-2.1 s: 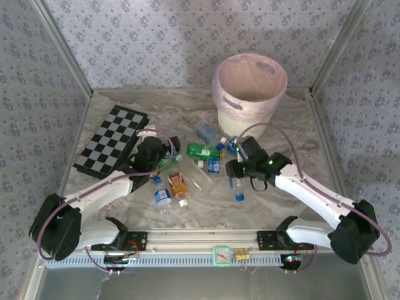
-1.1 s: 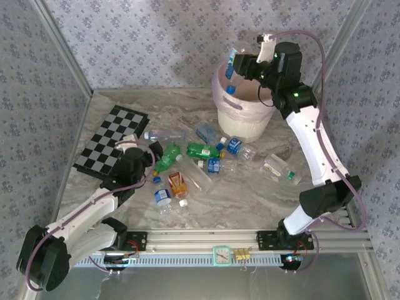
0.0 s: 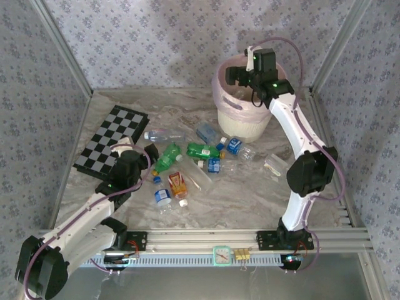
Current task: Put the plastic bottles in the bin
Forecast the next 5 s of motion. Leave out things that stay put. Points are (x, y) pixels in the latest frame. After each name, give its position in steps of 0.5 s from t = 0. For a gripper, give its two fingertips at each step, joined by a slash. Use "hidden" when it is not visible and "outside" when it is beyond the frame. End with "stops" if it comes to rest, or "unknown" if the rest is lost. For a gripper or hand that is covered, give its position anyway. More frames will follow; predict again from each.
robot's left gripper: (130, 154)/(150, 146) (136, 155)/(156, 147) (149, 148)/(168, 141) (156, 147)/(175, 142) (156, 148)/(176, 142) (156, 148)/(176, 142) (156, 148)/(176, 142) (155, 148)/(174, 142) (152, 149)/(171, 143) (148, 150)/(168, 144) (141, 154)/(161, 148)
robot's right gripper: (231, 72)/(253, 71) (248, 82)/(274, 81) (261, 139)/(285, 143) (270, 147)/(292, 155) (261, 152)/(281, 157) (259, 158)/(280, 164) (269, 160)/(288, 174) (273, 162)/(285, 181) (269, 162)/(279, 181) (270, 167)/(279, 181) (269, 158)/(277, 167)

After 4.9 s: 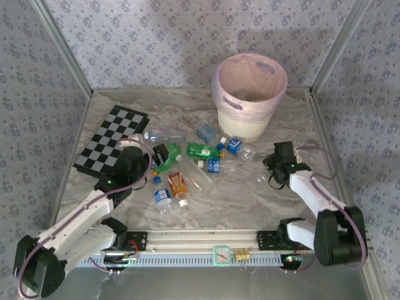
clear bottle with green neck band: (277, 170) (274, 137) (267, 88) (248, 74) (239, 97) (241, 100) stops
water bottle with blue cap and label: (162, 196) (162, 196) (162, 196) (162, 196) (162, 196) (162, 196) (162, 196) (160, 189) (158, 181) (155, 172) (164, 165)
robot's left gripper: (143, 153)/(163, 147) (141, 161)/(161, 155) (142, 157)/(162, 152) (135, 158)/(156, 151) (133, 158)/(154, 151) (134, 166)/(154, 160) (146, 186)/(166, 180) (151, 199)/(171, 194) (151, 198)/(163, 195) (153, 178)/(163, 175) (170, 153)/(179, 155)
robot's right gripper: (269, 162)/(276, 172) (270, 132)/(279, 139) (260, 80)/(270, 85) (241, 70)/(251, 74) (231, 67)/(252, 70) (236, 82)/(260, 83) (235, 124)/(257, 123) (239, 129)/(261, 131) (239, 128)/(261, 131) (224, 130)/(243, 129) (196, 136)/(207, 134)

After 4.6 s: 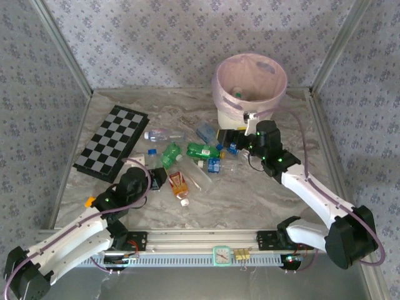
water bottle with blue cap and label: (154, 171) (166, 163) (178, 156) (190, 144) (213, 111) (239, 80) (243, 84) (242, 91) (241, 97) stops
robot's left gripper: (154, 171)/(164, 169) (175, 149)/(184, 151) (187, 149)/(195, 153) (181, 146)/(197, 152) (147, 150)/(166, 146) (139, 163)/(157, 155) (138, 164)/(155, 155) (136, 163)/(155, 156) (147, 151)/(166, 148) (154, 154)/(171, 152) (158, 161)/(174, 159)
robot's right gripper: (219, 131)/(237, 130) (190, 136)/(201, 133) (184, 133)/(191, 130) (185, 132)/(189, 131) (211, 88)/(217, 88) (252, 46)/(259, 47) (242, 68)/(250, 69) (235, 67)/(257, 68) (234, 86)/(259, 83) (226, 133)/(247, 134) (218, 138)/(238, 140)

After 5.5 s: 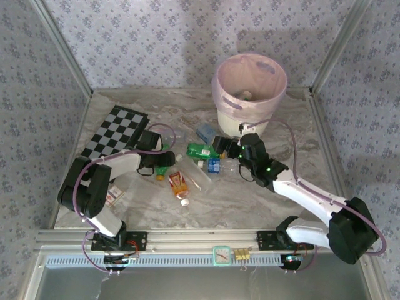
green bottle with yellow cap: (162, 162) (171, 158) (179, 154) (183, 151) (185, 151) (190, 148) (196, 144) (216, 116) (238, 81) (247, 78) (245, 92)
robot's left gripper: (158, 161)/(172, 160) (160, 162)/(171, 161) (175, 148)/(184, 151) (183, 150)/(192, 154) (184, 150)/(194, 154) (183, 148)/(193, 152) (179, 144)/(195, 152) (149, 150)/(169, 147) (147, 156)/(166, 150) (145, 157)/(164, 151) (144, 158)/(163, 151)
robot's right gripper: (217, 138)/(237, 141) (214, 138)/(234, 140) (193, 136)/(208, 135) (183, 139)/(194, 137) (180, 139)/(189, 137) (178, 139)/(185, 138) (184, 137)/(192, 135) (203, 96)/(214, 92) (232, 54)/(246, 50) (243, 76)/(256, 75) (238, 83)/(257, 84)

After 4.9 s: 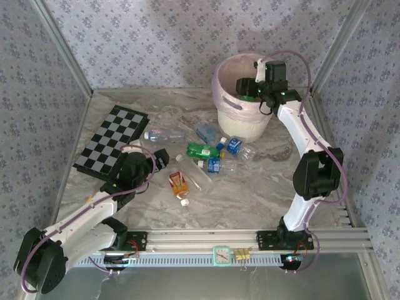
clear bottle with purple label: (166, 136) (166, 136) (166, 136) (166, 136) (166, 136) (166, 138) (166, 139) (165, 136) (165, 139) (165, 144) (164, 147)
robot's left gripper: (144, 158)/(163, 151) (143, 158)/(162, 151) (143, 155)/(161, 144) (147, 146)/(160, 129) (156, 142)/(165, 124) (163, 148)/(169, 133) (164, 148)/(168, 137) (160, 140)/(165, 130) (165, 139)/(171, 130) (167, 147)/(172, 139) (167, 149)/(172, 141)
robot's right gripper: (240, 84)/(255, 84) (239, 74)/(261, 73) (221, 99)/(243, 91) (208, 130)/(229, 120) (220, 130)/(243, 121) (226, 132)/(250, 125) (228, 134)/(251, 127) (216, 135)/(236, 130) (189, 150)/(206, 143) (174, 155)/(188, 149) (171, 156)/(181, 152)

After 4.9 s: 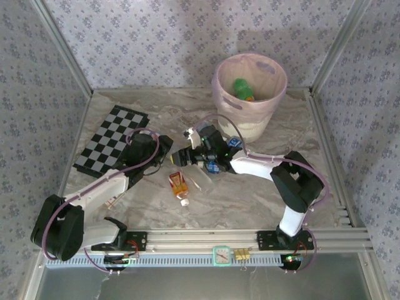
clear bottle with purple label: (164, 147) (165, 148) (171, 140) (181, 115) (226, 64) (238, 77) (249, 90) (256, 97) stops
robot's left gripper: (167, 149)/(171, 141) (168, 149)/(172, 139) (161, 149)/(169, 133) (146, 160)/(156, 144) (154, 160)/(168, 147) (166, 153)/(182, 144) (165, 154)/(182, 145) (164, 152)/(181, 144) (160, 149)/(177, 141) (155, 152)/(173, 144) (148, 155)/(166, 145)
robot's right gripper: (172, 157)/(181, 152) (172, 155)/(178, 152) (176, 153)/(182, 150) (190, 132)/(198, 128) (229, 87)/(239, 84) (252, 81)/(263, 80) (247, 84)/(262, 83) (247, 77)/(267, 76) (248, 101)/(268, 100) (234, 148)/(251, 146) (220, 164)/(236, 160)

